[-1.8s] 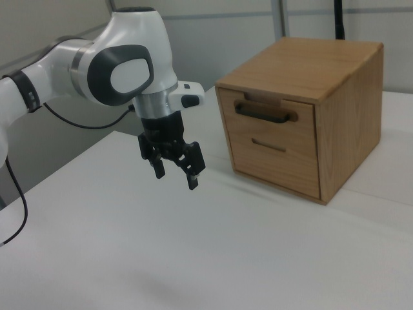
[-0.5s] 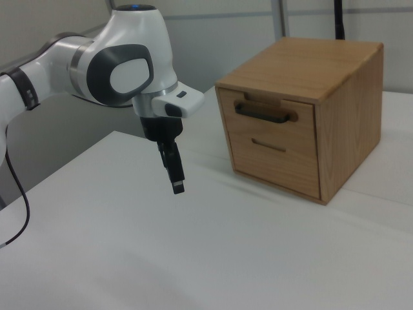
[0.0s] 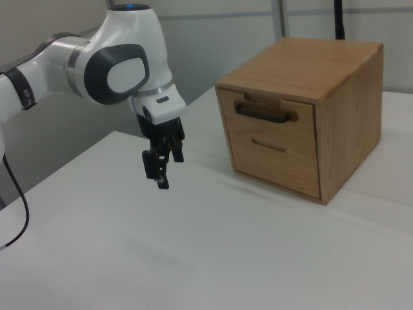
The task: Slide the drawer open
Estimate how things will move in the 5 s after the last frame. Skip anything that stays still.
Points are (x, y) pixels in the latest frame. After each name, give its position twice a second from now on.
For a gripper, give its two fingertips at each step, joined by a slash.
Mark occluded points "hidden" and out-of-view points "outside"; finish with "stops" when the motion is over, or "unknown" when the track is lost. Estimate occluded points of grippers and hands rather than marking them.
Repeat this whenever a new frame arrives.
wooden drawer with black handle: (293, 101) (293, 101) (293, 101) (293, 101) (293, 101) (293, 101) (291, 103) (288, 105) (283, 110) (273, 118) (263, 127)
gripper: (166, 188)/(180, 163) (187, 163)/(205, 135) (222, 152)/(234, 122) (240, 140)/(247, 109) (249, 125)/(254, 95) (252, 119)/(255, 100) (255, 118)/(256, 112) (252, 122)/(254, 116) (243, 130)/(245, 124) (236, 145)/(238, 139) (230, 153)/(232, 147)

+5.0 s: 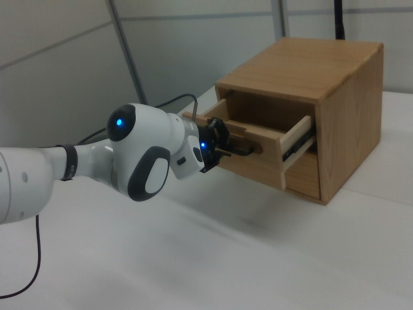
wooden drawer with black handle: (262, 128) (258, 132) (253, 136) (247, 141) (241, 146) stops
gripper: (229, 153)/(231, 147) (219, 157)/(222, 151) (213, 163)/(216, 156) (202, 174)/(206, 168) (195, 172)/(198, 167) (175, 169)/(189, 147) (158, 192)/(168, 163) (167, 192)/(157, 168) (182, 192)/(159, 177) (187, 197)/(160, 187) (190, 188)/(162, 179)

